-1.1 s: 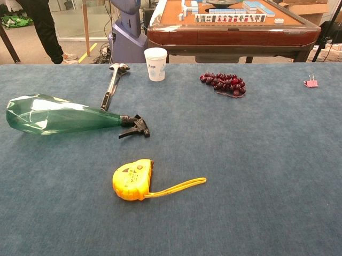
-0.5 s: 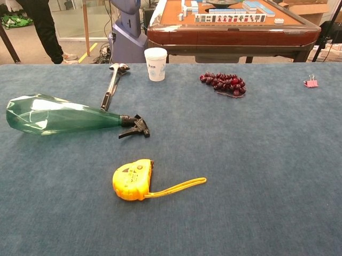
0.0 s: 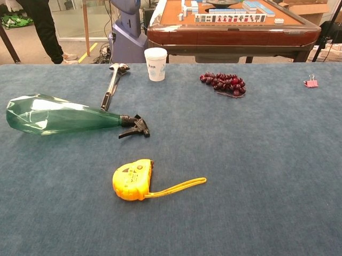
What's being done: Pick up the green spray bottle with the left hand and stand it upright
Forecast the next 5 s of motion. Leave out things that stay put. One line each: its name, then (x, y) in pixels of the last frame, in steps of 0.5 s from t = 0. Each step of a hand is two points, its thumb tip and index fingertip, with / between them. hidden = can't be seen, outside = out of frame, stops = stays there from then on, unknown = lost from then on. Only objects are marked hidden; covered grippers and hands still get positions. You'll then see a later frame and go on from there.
green spray bottle: (66, 117) (66, 117) (66, 117) (66, 117) (64, 115) (62, 113) (57, 111) (56, 111) (56, 111) (58, 108) (68, 100)
left robot hand: outside (0, 85)/(13, 33) (30, 95)/(58, 53) (63, 111)/(89, 74) (69, 119)/(94, 85) (60, 119)/(83, 89) (65, 121)/(89, 92) (73, 124)/(92, 100) (73, 123)/(87, 104) (74, 120)/(86, 103) (79, 106)/(90, 87)

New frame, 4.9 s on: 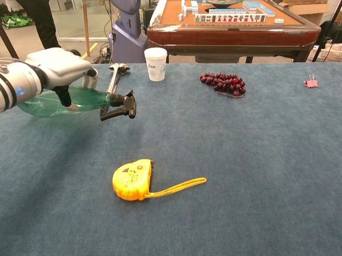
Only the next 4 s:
green spray bottle: (66, 101) (74, 93) (88, 75) (84, 70) (82, 71) (80, 71) (65, 71) (69, 73) (70, 73)
left robot hand: (79, 109)/(91, 91) (80, 92)/(86, 69) (85, 66)/(83, 38) (77, 60)/(73, 35) (74, 64)/(70, 39) (71, 66)/(67, 36) (66, 63)/(63, 28) (59, 61)/(54, 28) (33, 75)/(34, 33)

